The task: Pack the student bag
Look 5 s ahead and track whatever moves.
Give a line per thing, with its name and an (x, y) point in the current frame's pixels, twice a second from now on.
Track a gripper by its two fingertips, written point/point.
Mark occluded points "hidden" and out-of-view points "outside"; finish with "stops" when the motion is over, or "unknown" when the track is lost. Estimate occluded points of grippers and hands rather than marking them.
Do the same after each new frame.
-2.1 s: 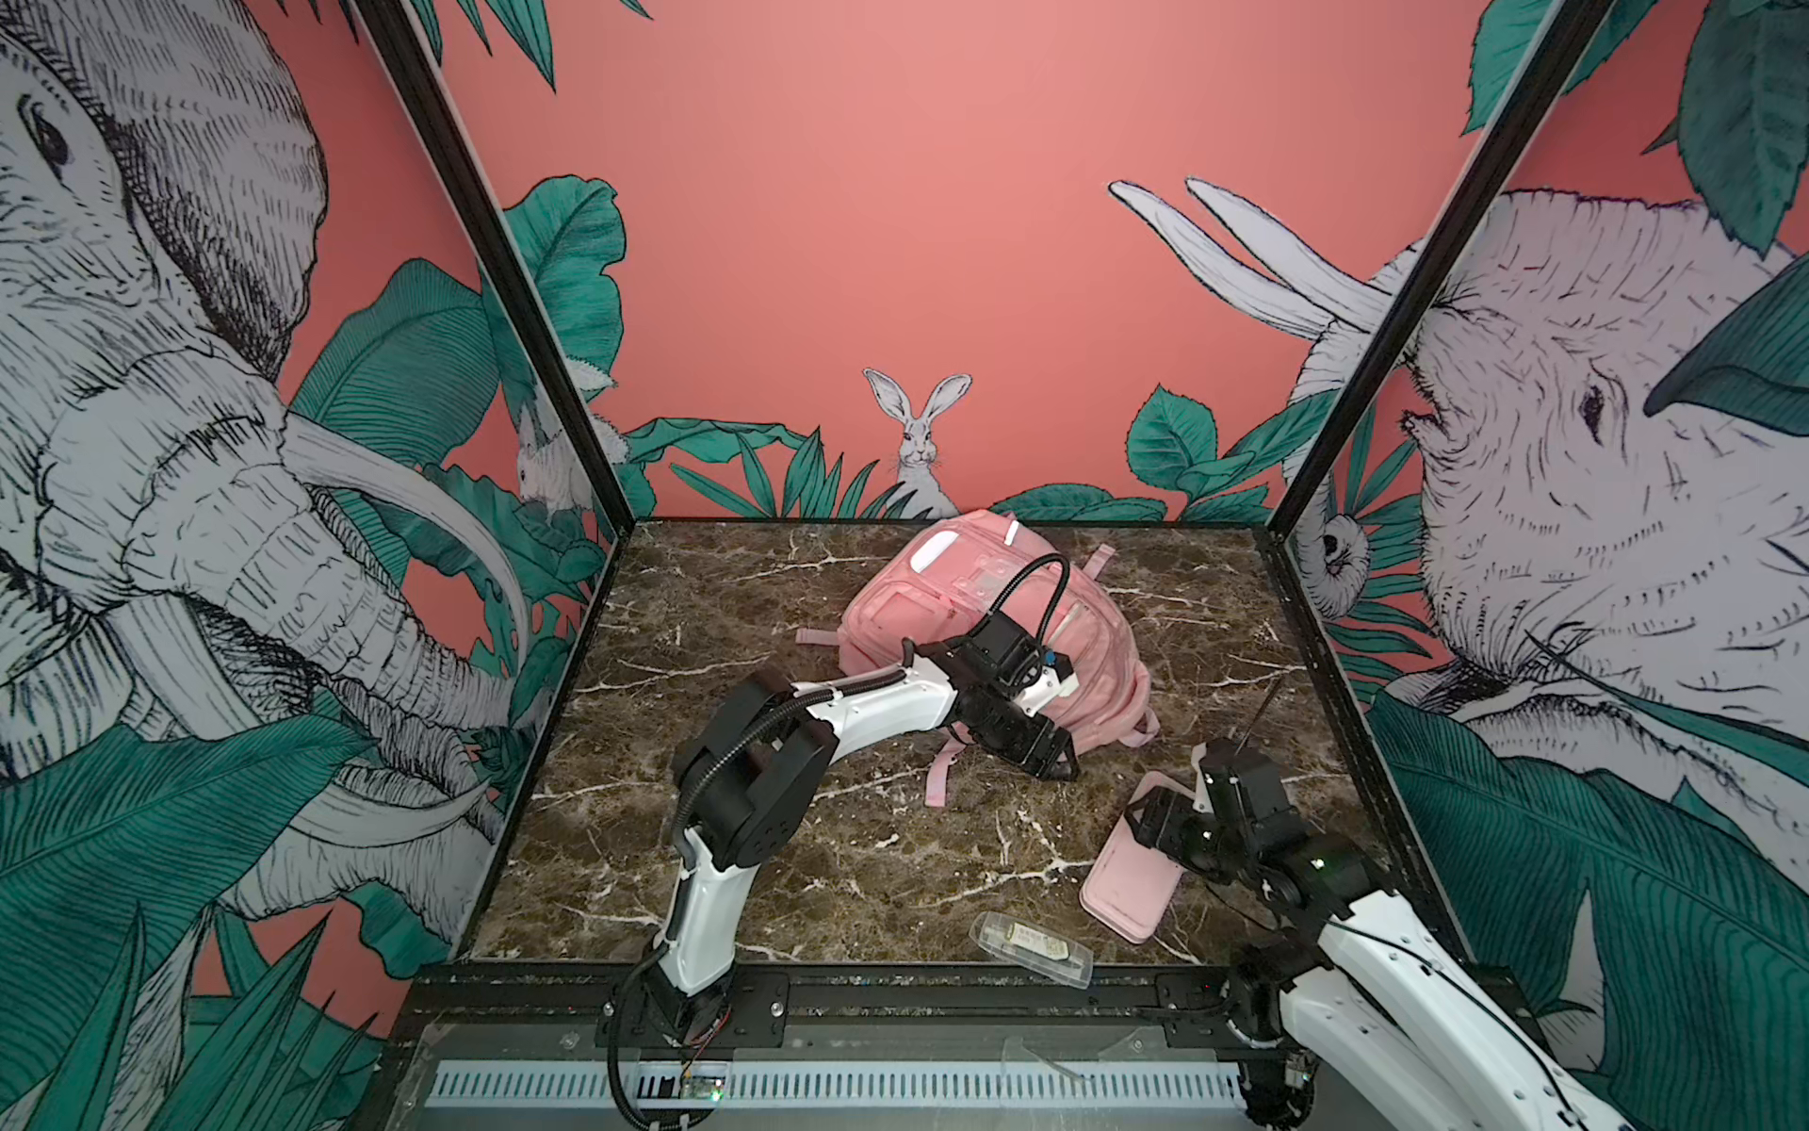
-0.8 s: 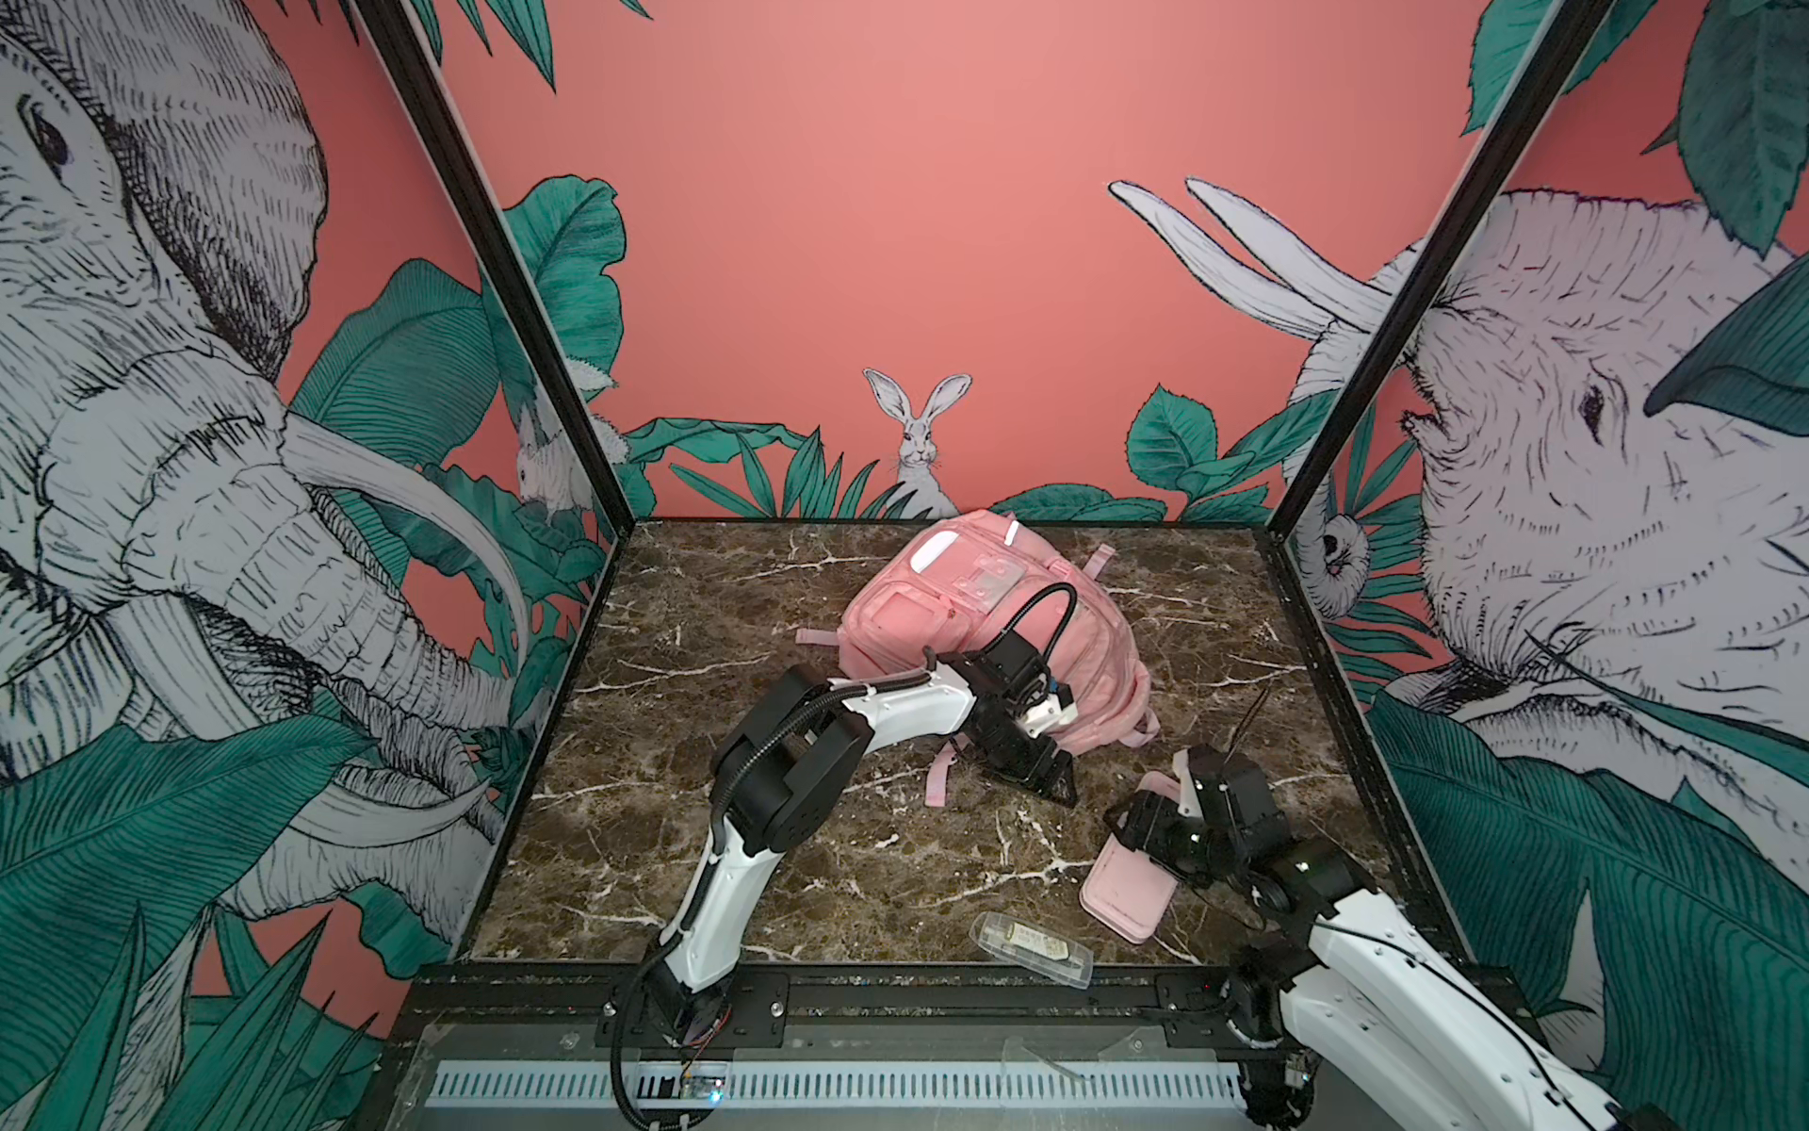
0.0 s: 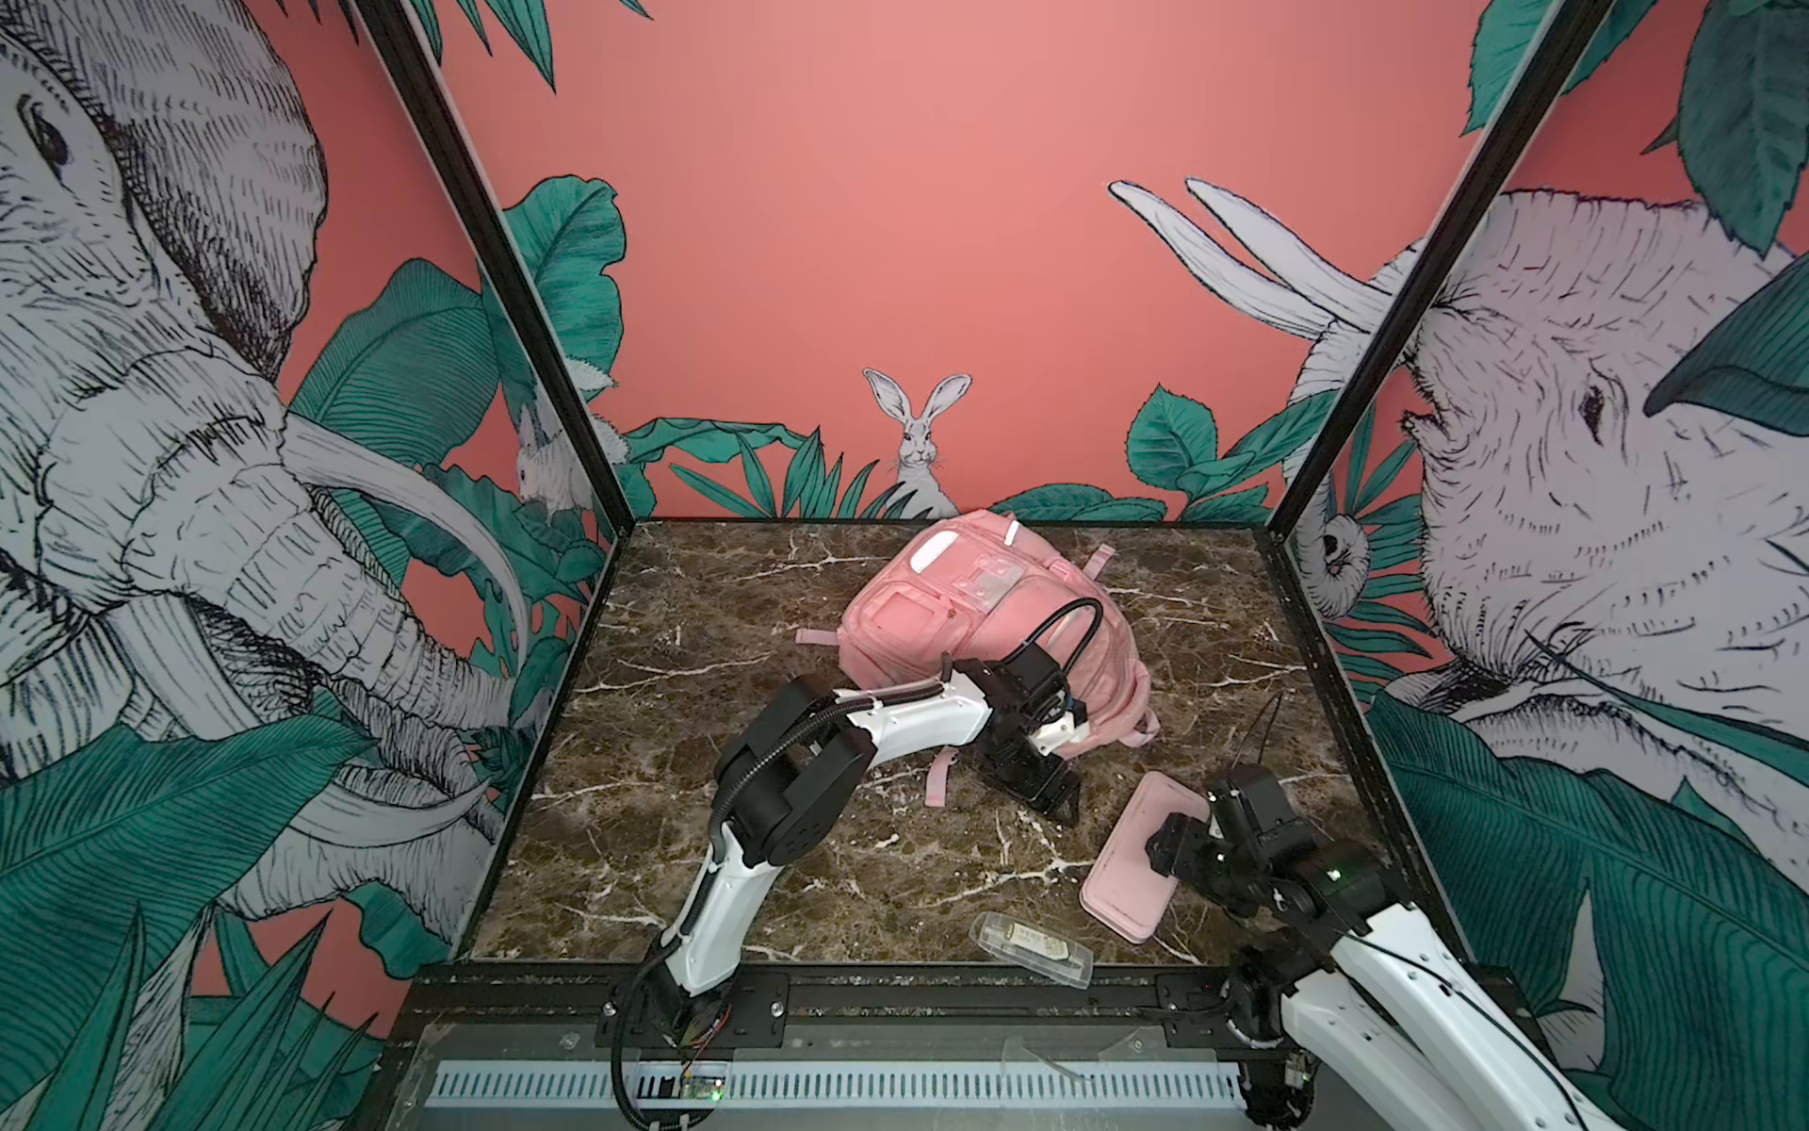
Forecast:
pink pencil case: (1142, 857) (1128, 845) (1121, 831) (1114, 823) (1104, 821) (1091, 815) stops
robot's right gripper: (1150, 846)/(1198, 874) (1119, 843)/(1164, 869) (1106, 816)/(1148, 841) (1116, 812)/(1153, 842) (1104, 804)/(1136, 831) (1097, 806)/(1121, 831) (1098, 801)/(1118, 828) (1098, 789)/(1116, 816) (1094, 789)/(1112, 817) (1086, 780)/(1105, 806) (1078, 781)/(1095, 802)

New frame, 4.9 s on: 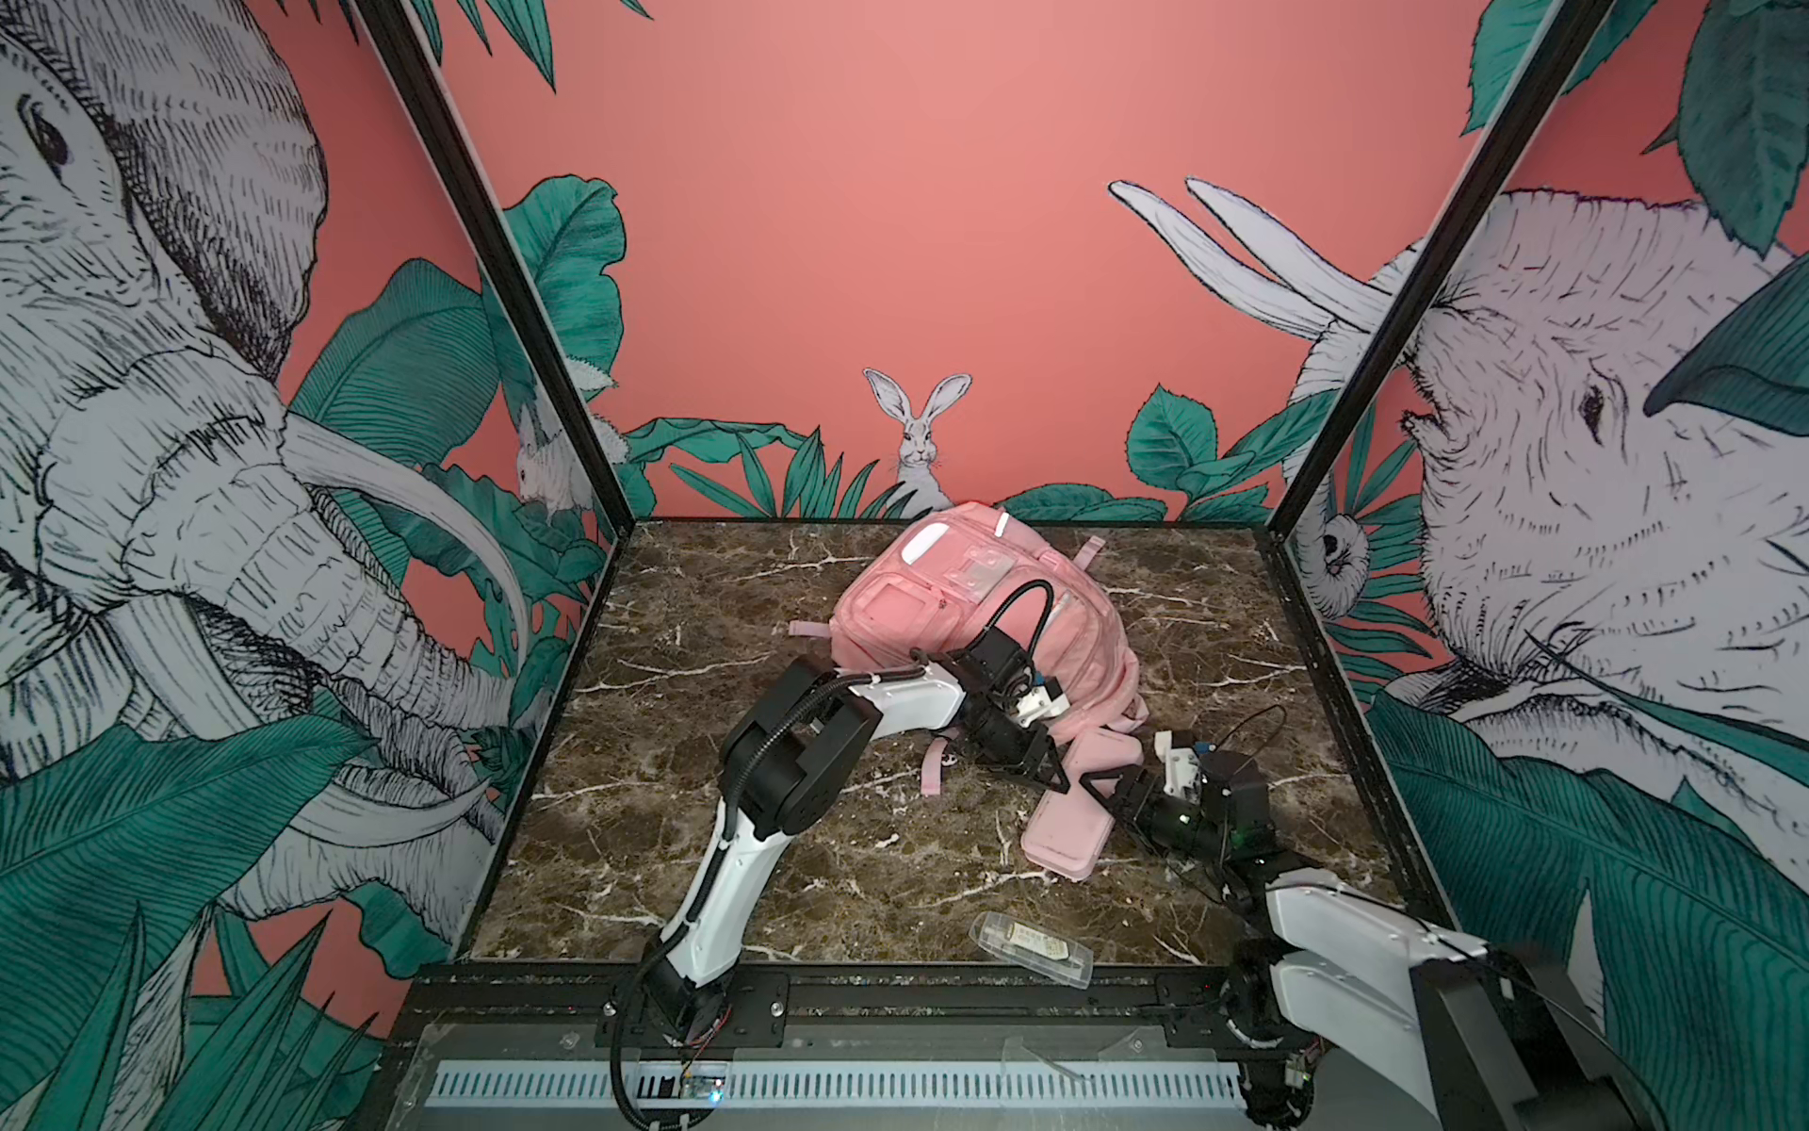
pink pencil case: (1083, 803) (1092, 801) (1102, 806) (1149, 761) (1166, 719) (1169, 707) (1166, 711) (1162, 712) (1155, 703) (1119, 685) (1058, 661)
robot's left gripper: (1056, 793)/(1070, 794) (1051, 796)/(1070, 797) (1048, 793)/(1072, 796) (1056, 697)/(1089, 714) (1027, 629)/(1062, 657) (1042, 640)/(1070, 673) (1038, 656)/(1051, 671) (1040, 657)/(1041, 659) (1027, 623)/(1029, 625) (1029, 607)/(1031, 609) (1026, 603)/(1028, 604)
robot's right gripper: (1080, 780)/(1098, 803) (1089, 783)/(1100, 795) (1102, 787)/(1113, 797) (1151, 744)/(1165, 755) (1163, 696)/(1175, 707) (1167, 684)/(1179, 696) (1165, 688)/(1178, 701) (1164, 695)/(1175, 707) (1157, 687)/(1168, 700) (1131, 662)/(1139, 676) (1072, 634)/(1079, 648)

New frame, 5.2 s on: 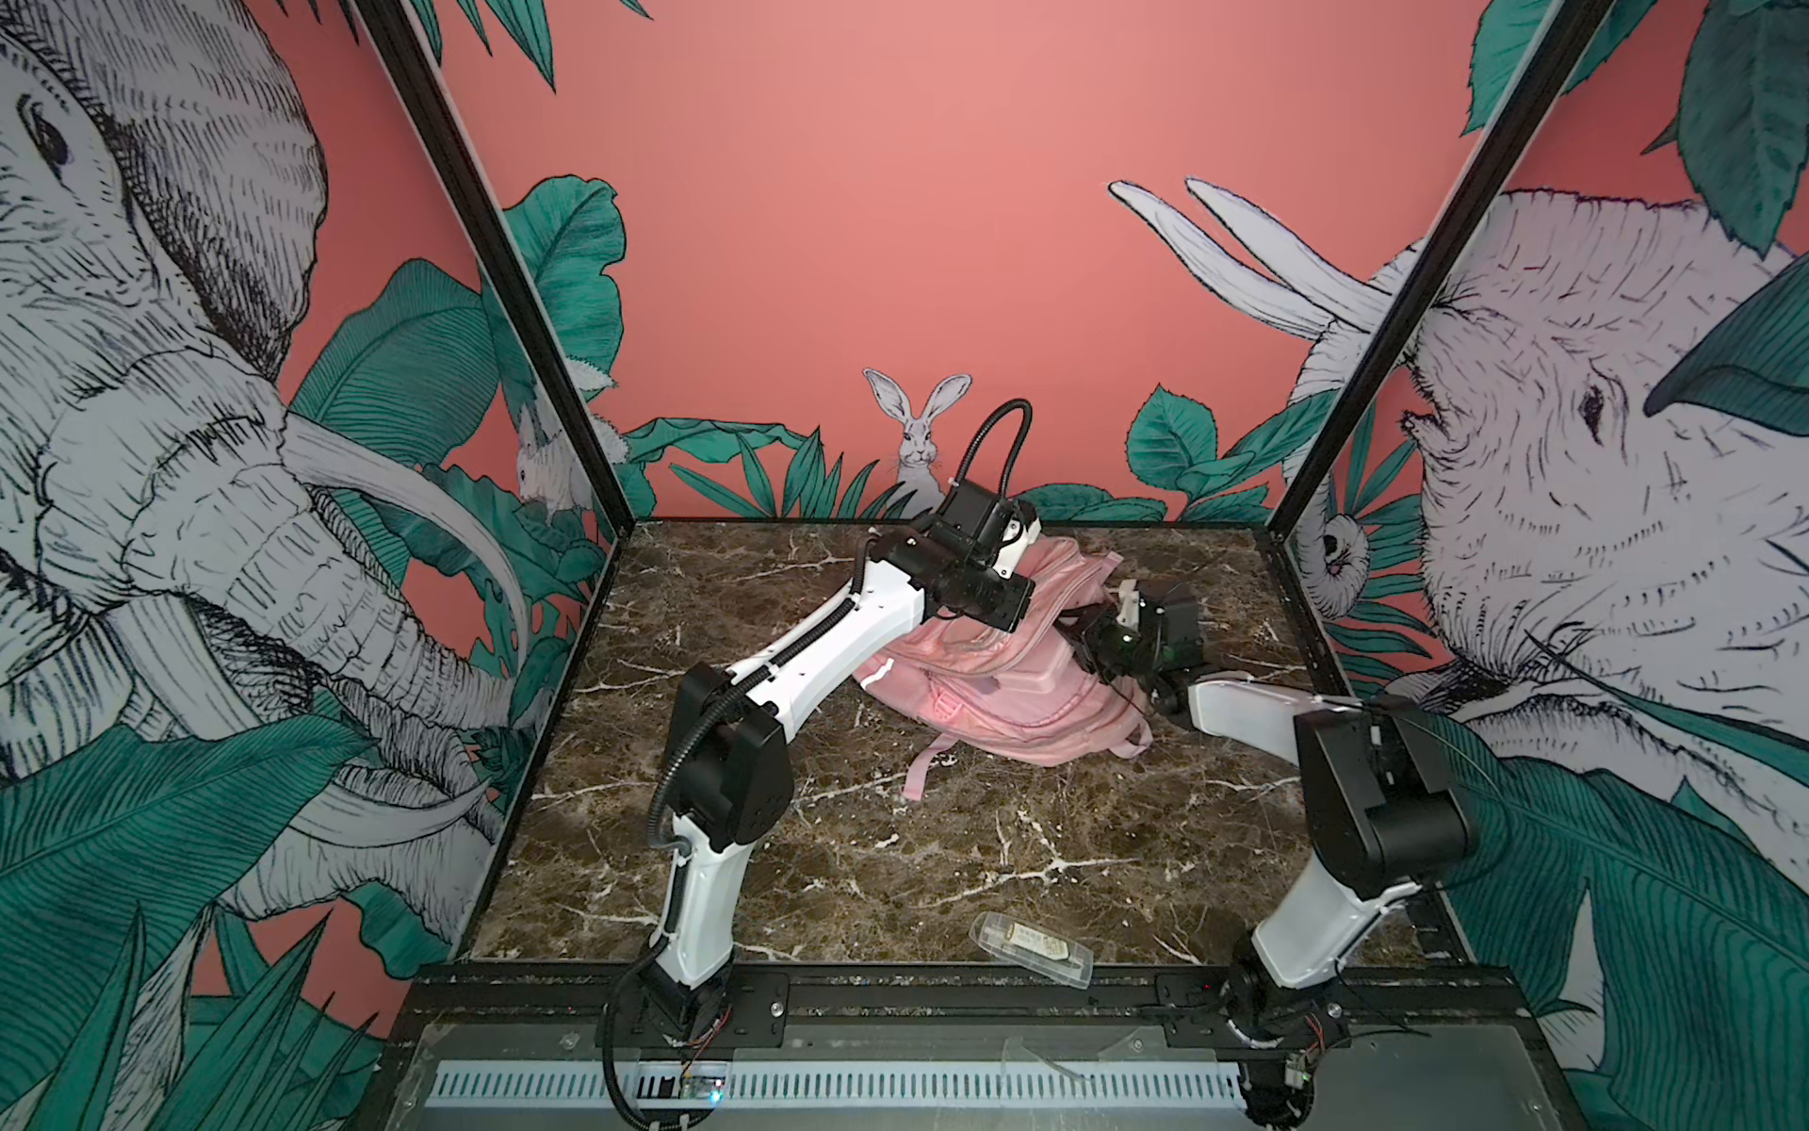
robot's left gripper: (1026, 603)/(1028, 603) (1024, 603)/(1027, 604) (1021, 603)/(1023, 604) (1028, 615)/(1043, 620) (983, 635)/(1017, 645) (884, 629)/(924, 623) (881, 637)/(920, 630) (889, 662)/(926, 656) (928, 694)/(966, 690) (925, 696)/(965, 693) (905, 689)/(944, 684)
robot's right gripper: (1049, 616)/(1055, 630) (1007, 595)/(1018, 619) (1031, 615)/(1056, 645) (1077, 669)/(1106, 695) (1072, 690)/(1103, 712) (1019, 704)/(1048, 718) (1010, 720)/(1037, 732) (1067, 692)/(1093, 709) (1077, 677)/(1111, 685) (1012, 734)/(1039, 729) (977, 731)/(994, 725)

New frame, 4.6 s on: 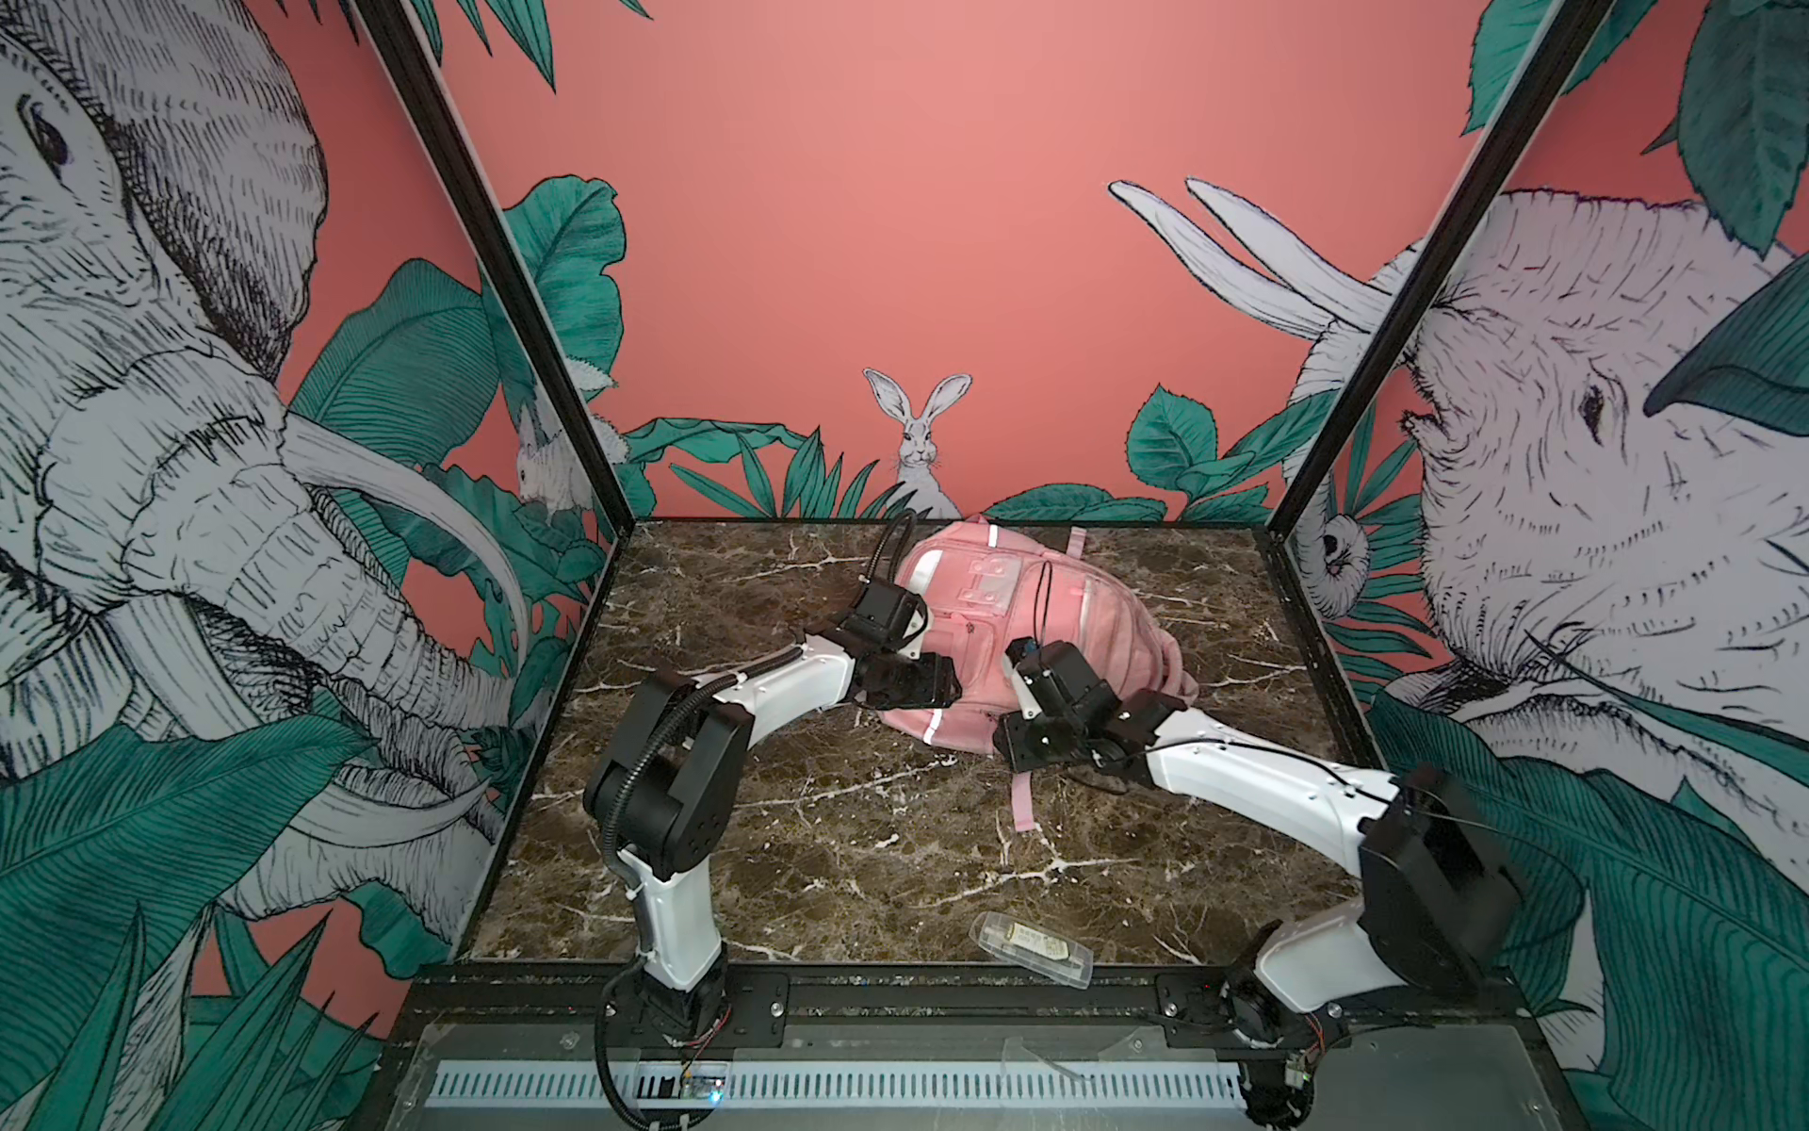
pink backpack: (1029, 639) (1029, 639) (1029, 639) (1029, 639) (1029, 639) (1026, 641) (1012, 651) (994, 652) (980, 650) stops
robot's left gripper: (922, 695)/(961, 691) (904, 689)/(943, 683) (901, 688)/(940, 682) (898, 692)/(937, 686) (900, 696)/(940, 688) (917, 713)/(957, 703) (928, 711)/(946, 703) (909, 676)/(912, 674) (871, 648)/(876, 644) (879, 658)/(909, 644) (900, 691)/(931, 676)
robot's right gripper: (994, 740)/(1016, 734) (979, 732)/(995, 726) (987, 726)/(1000, 721) (985, 724)/(999, 720) (993, 722)/(998, 720) (967, 735)/(971, 734) (960, 747)/(963, 746) (972, 750)/(975, 750) (1003, 753)/(1006, 752) (978, 739)/(980, 738) (956, 721)/(958, 720)

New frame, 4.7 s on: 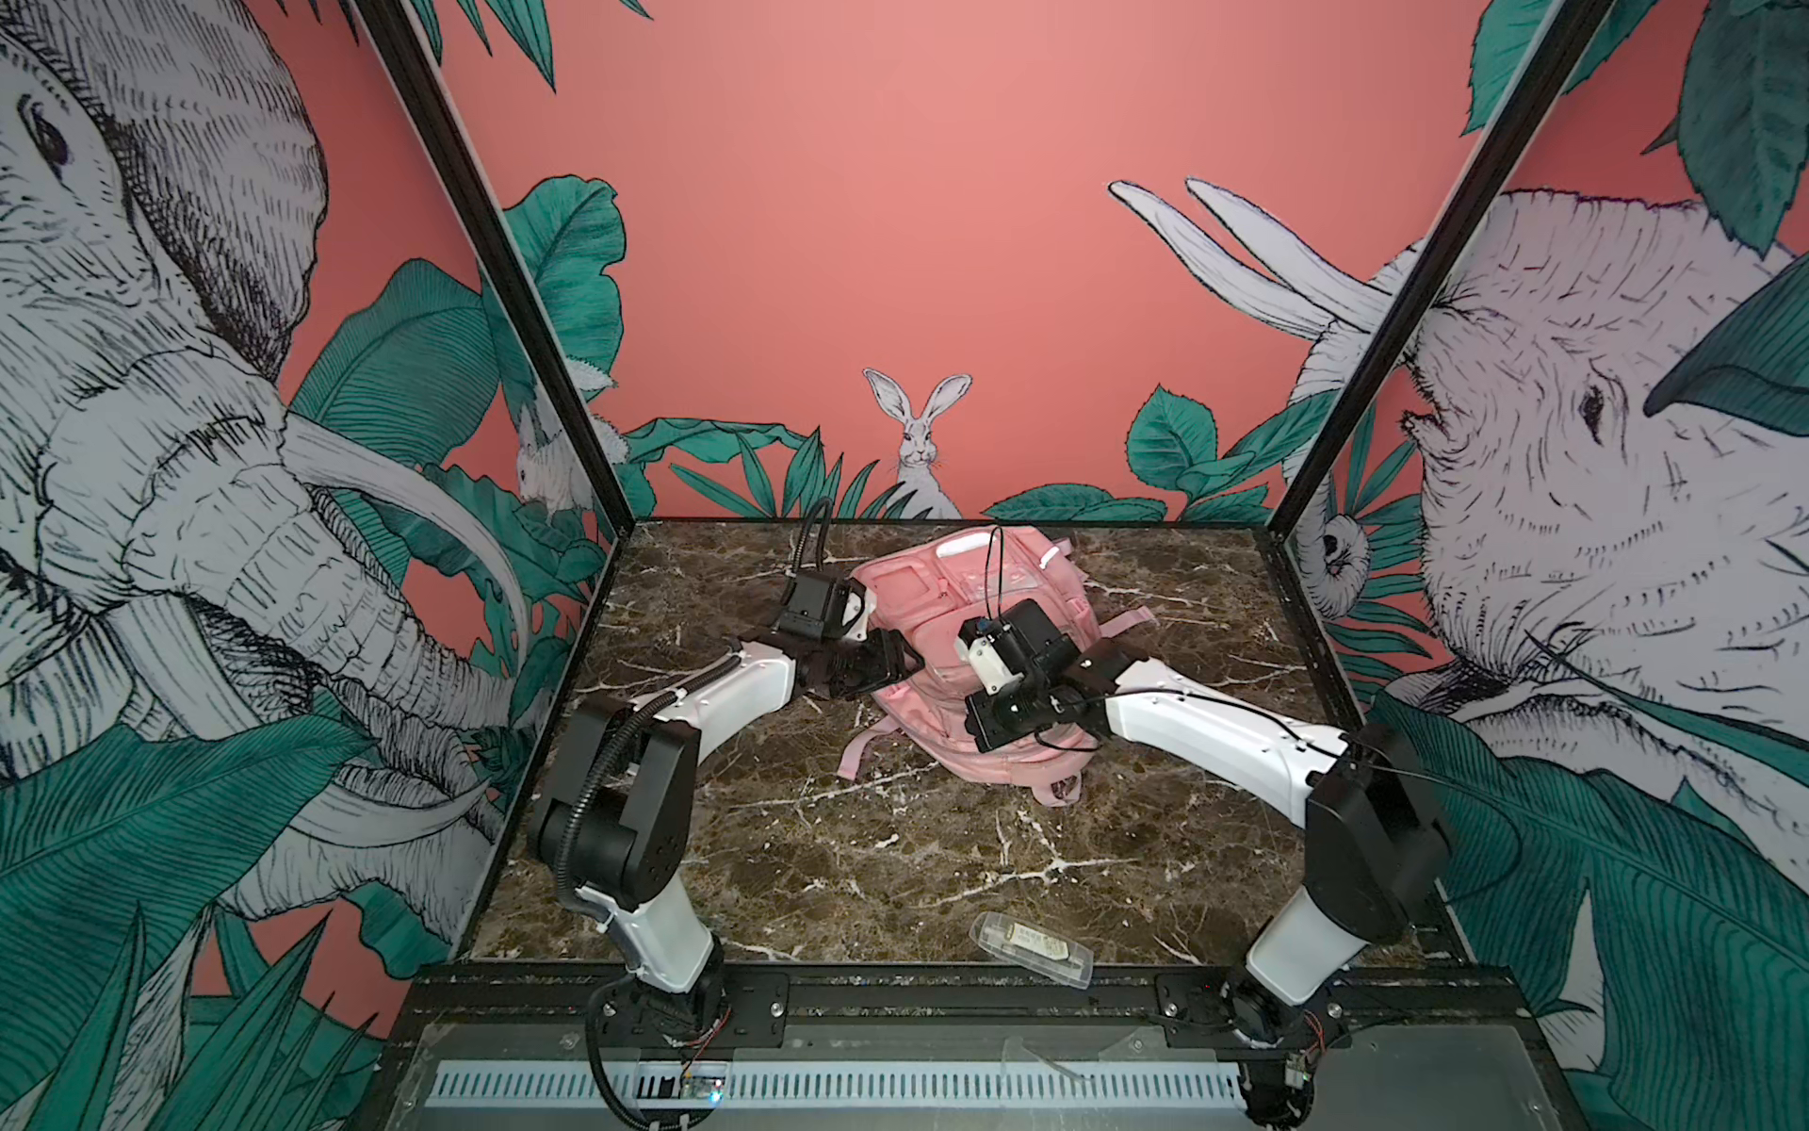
robot's left gripper: (895, 677)/(926, 664) (912, 693)/(940, 679) (913, 676)/(914, 675) (878, 659)/(880, 658) (862, 642)/(889, 626) (887, 671)/(917, 657) (896, 679)/(925, 664) (910, 664)/(913, 662) (882, 660)/(884, 659) stops
robot's right gripper: (966, 728)/(968, 727) (947, 717)/(950, 716) (947, 715)/(949, 715) (1005, 706)/(1008, 706) (981, 713)/(983, 712) (941, 696)/(943, 696) (929, 696)/(931, 696) (929, 701)/(931, 700) (992, 711)/(994, 711) (1020, 695)/(1022, 695) (1043, 671)/(1046, 671)

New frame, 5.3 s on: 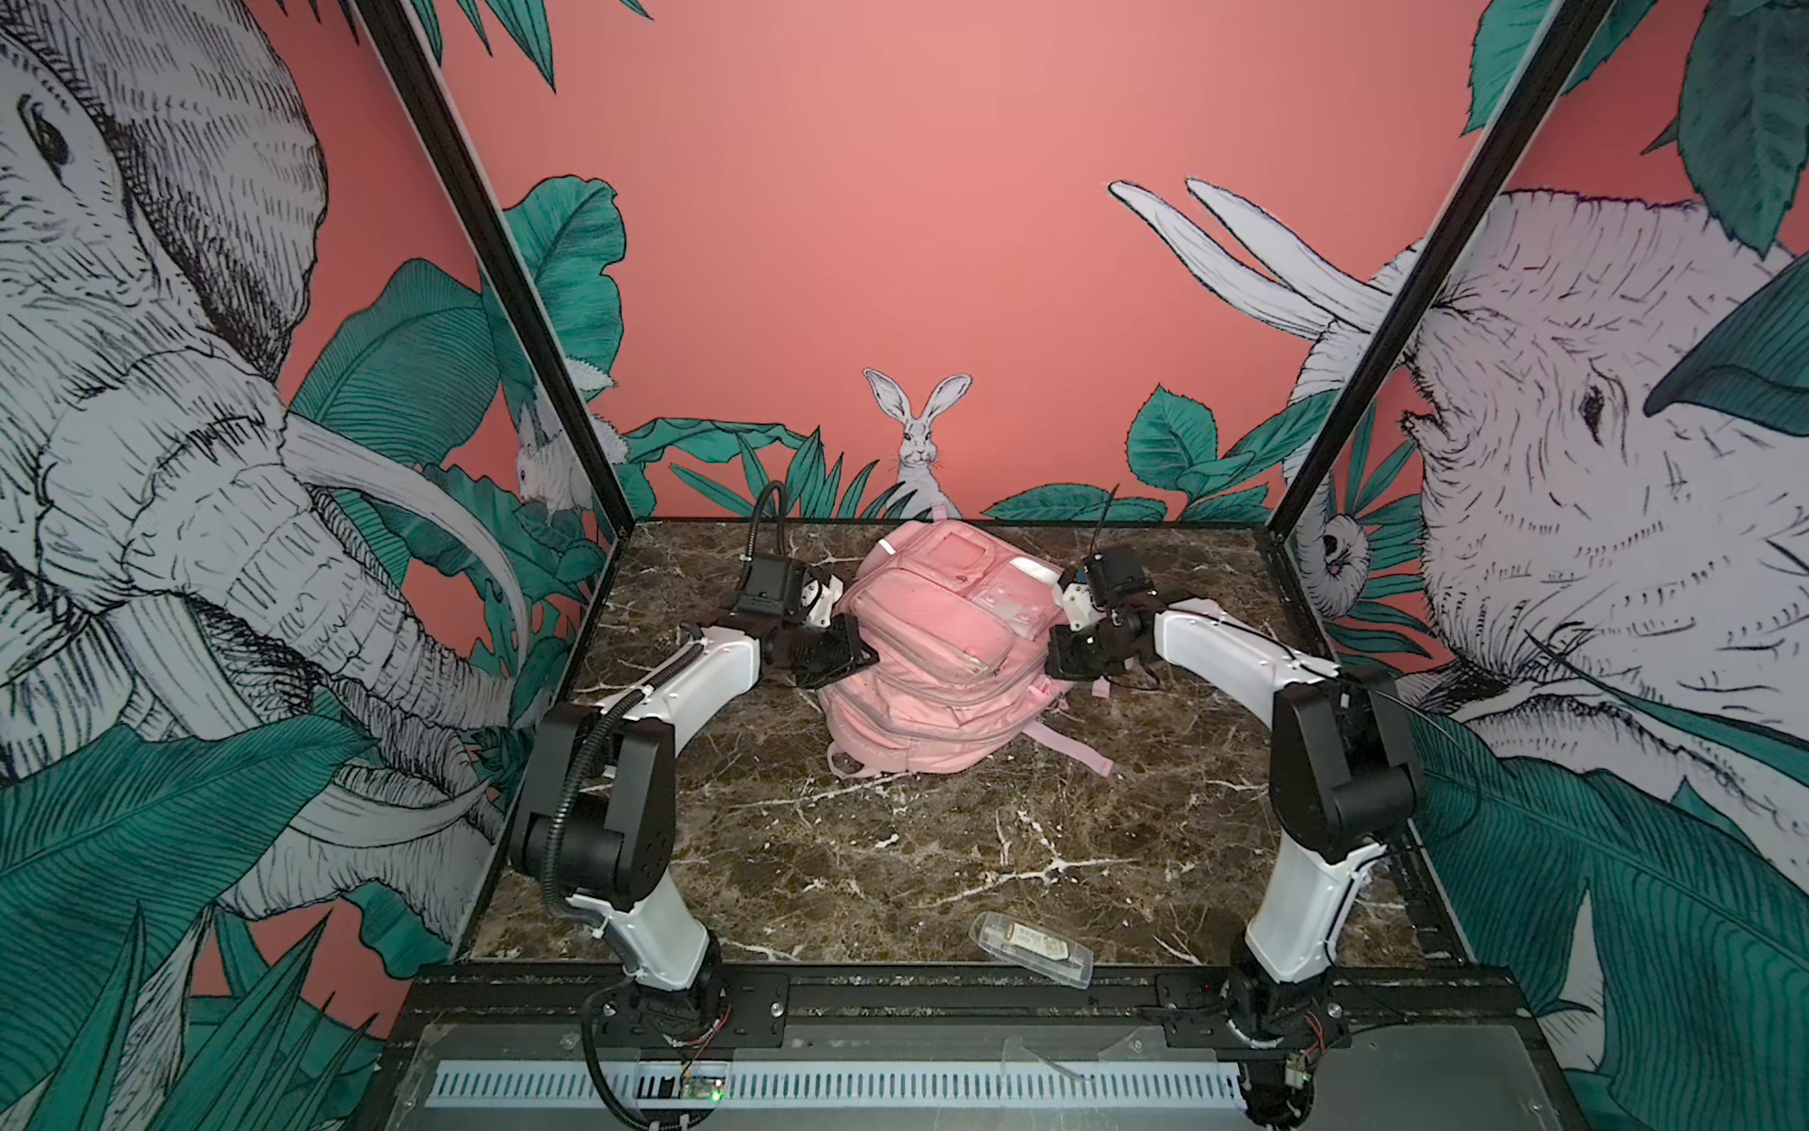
robot's left gripper: (873, 658)/(875, 657) (875, 657)/(877, 656) (872, 662)/(879, 658) (848, 653)/(876, 642) stops
robot's right gripper: (1051, 668)/(1053, 668) (1049, 663)/(1060, 663) (1046, 676)/(1070, 676) (996, 672)/(1027, 666) (971, 673)/(1002, 669) (970, 664)/(1001, 661) (970, 708)/(995, 702) (990, 715)/(1022, 704) (991, 700)/(1020, 687) (981, 695)/(1002, 685) (988, 696)/(993, 693)

